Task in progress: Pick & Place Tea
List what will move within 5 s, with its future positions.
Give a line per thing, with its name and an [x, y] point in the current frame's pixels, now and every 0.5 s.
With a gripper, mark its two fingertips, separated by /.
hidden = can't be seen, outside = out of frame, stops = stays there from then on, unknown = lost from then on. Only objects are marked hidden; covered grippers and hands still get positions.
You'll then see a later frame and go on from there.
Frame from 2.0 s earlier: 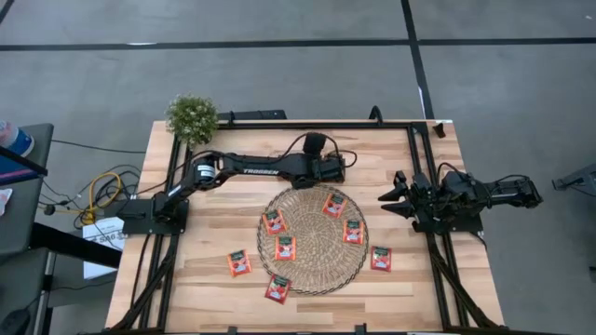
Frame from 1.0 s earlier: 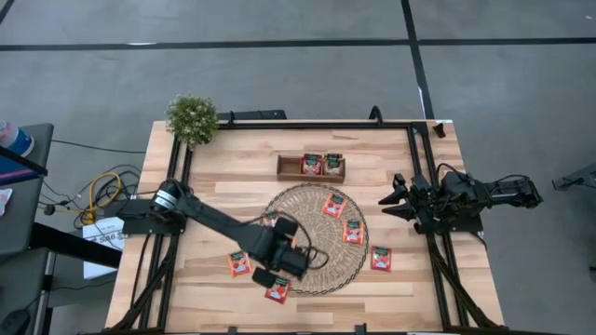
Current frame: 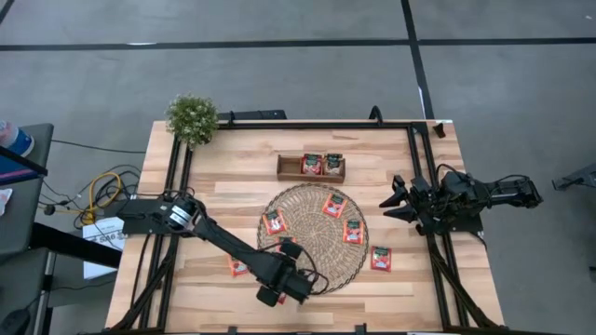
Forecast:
robot's left gripper: [286, 268]/[282, 276] [284, 269]/[280, 277] [280, 279]/[276, 288] [284, 275]/[280, 283] [284, 274]/[280, 282] [283, 275]/[281, 279] [283, 277]/[282, 279] [281, 277]/[281, 277] [278, 277]/[278, 277] [274, 269]/[272, 275] [278, 271]/[275, 280]

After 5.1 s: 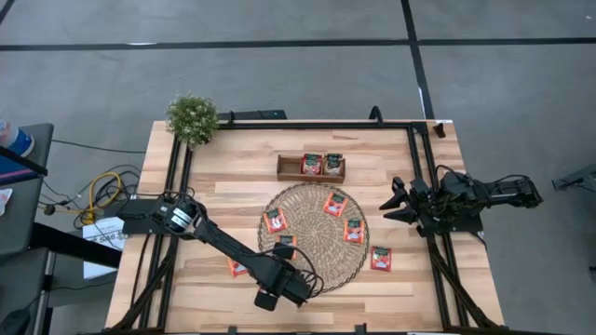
red tea packet: hidden hidden [268, 286] hidden hidden hidden hidden hidden [319, 165] [317, 162] [316, 159]
robot's left gripper: [278, 271]/[275, 280] [279, 275]/[276, 283] [279, 279]/[278, 282] [278, 279]/[278, 279] [272, 270]/[272, 270] [291, 225]/[291, 225] [308, 161]/[308, 161] [313, 153]/[313, 153] [313, 161]/[313, 161] stops

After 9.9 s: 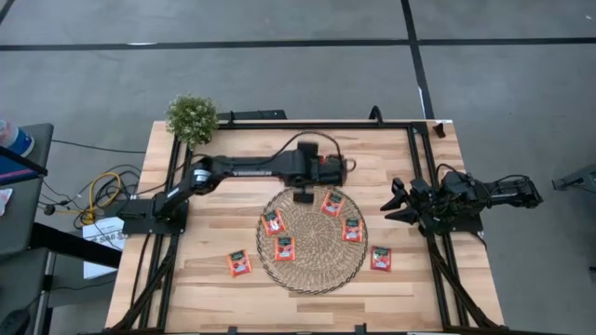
robot's left gripper: [308, 166]/[307, 171] [308, 219]/[307, 224] [303, 234]/[303, 239] [281, 234]/[283, 239] [258, 216]/[260, 221] [243, 195]/[245, 200] stops
robot's right gripper: [385, 217]/[380, 210] [384, 216]/[380, 211] [384, 214]/[380, 209] [383, 214]/[380, 209] [379, 221]/[375, 216] [383, 249]/[381, 242] [384, 260]/[383, 253] [383, 259]/[382, 247] [381, 253]/[382, 243] [383, 251]/[385, 242] [384, 247]/[384, 245]

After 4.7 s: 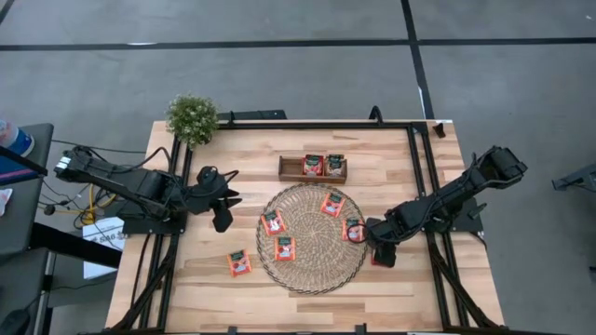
robot's right gripper: [383, 250]/[385, 243] [384, 247]/[384, 247] [387, 240]/[387, 240] [359, 201]/[359, 201] [316, 161]/[316, 161] [312, 155]/[312, 155] stops

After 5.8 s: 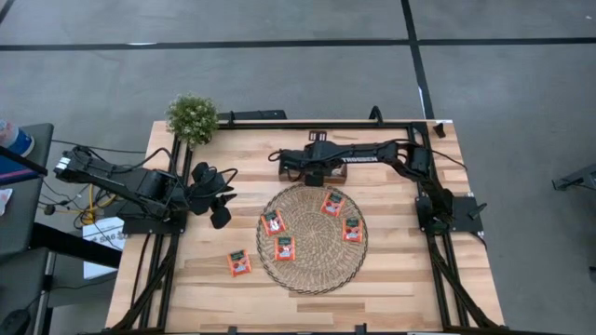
robot's left gripper: [235, 189]/[237, 194] [235, 189]/[237, 194] [235, 192]/[237, 197] [236, 197]/[237, 203] [239, 207]/[240, 213] [268, 211]/[270, 216] [284, 208]/[287, 213] [281, 205]/[283, 209] [280, 215]/[282, 219] [273, 212]/[276, 216] [271, 218]/[274, 222]
robot's right gripper: [316, 156]/[316, 152] [314, 156]/[314, 152] [316, 143]/[317, 138] [334, 181]/[335, 176] [347, 220]/[348, 215] [365, 202]/[366, 197] [374, 205]/[375, 200] [376, 202]/[376, 198] [381, 194]/[381, 190] [380, 188]/[381, 184] [380, 184]/[381, 180]

